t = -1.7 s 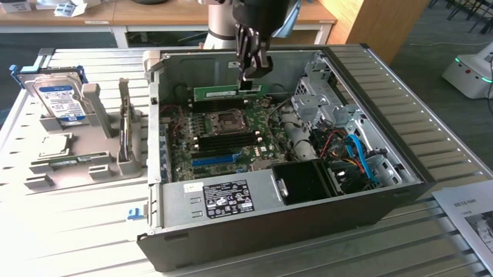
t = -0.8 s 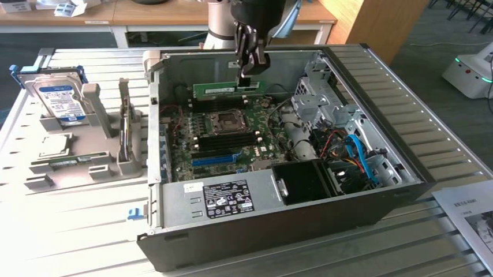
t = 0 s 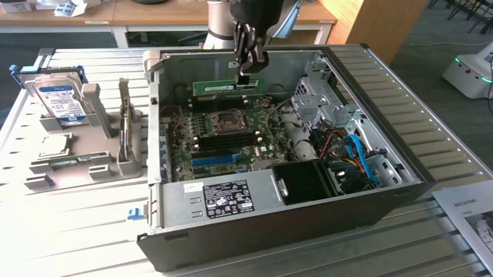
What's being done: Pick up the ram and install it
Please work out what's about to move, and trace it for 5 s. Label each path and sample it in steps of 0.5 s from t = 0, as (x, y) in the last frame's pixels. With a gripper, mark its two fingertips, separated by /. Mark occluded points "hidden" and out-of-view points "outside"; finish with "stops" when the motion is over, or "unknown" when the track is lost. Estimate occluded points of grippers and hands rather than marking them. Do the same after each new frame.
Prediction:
green RAM stick: (228, 87) (228, 88) (228, 89) (228, 92) (228, 93) (228, 94) stops
black robot gripper: (243, 85)/(242, 82) (243, 85)/(242, 83) (243, 87)/(242, 85) (243, 90)/(242, 88) (243, 91)/(242, 88) (243, 92)/(242, 89) stops

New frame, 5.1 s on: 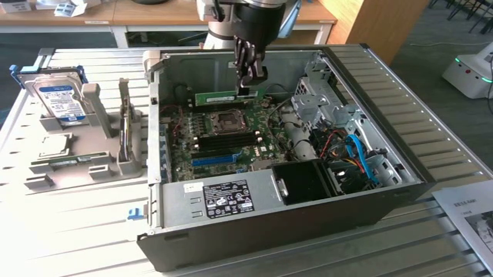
green RAM stick: (229, 98) (229, 100) (229, 103) (229, 106) (228, 108) (228, 111) (228, 114) (228, 116) (227, 119) (227, 121) (228, 123)
black robot gripper: (243, 95)/(243, 93) (243, 98)/(242, 96) (243, 101)/(242, 99) (243, 104)/(242, 102) (242, 107)/(241, 104) (242, 109)/(241, 107) (241, 111)/(241, 109) (241, 114)/(240, 112) (241, 116)/(240, 114) (240, 119)/(240, 116) (240, 121)/(240, 119)

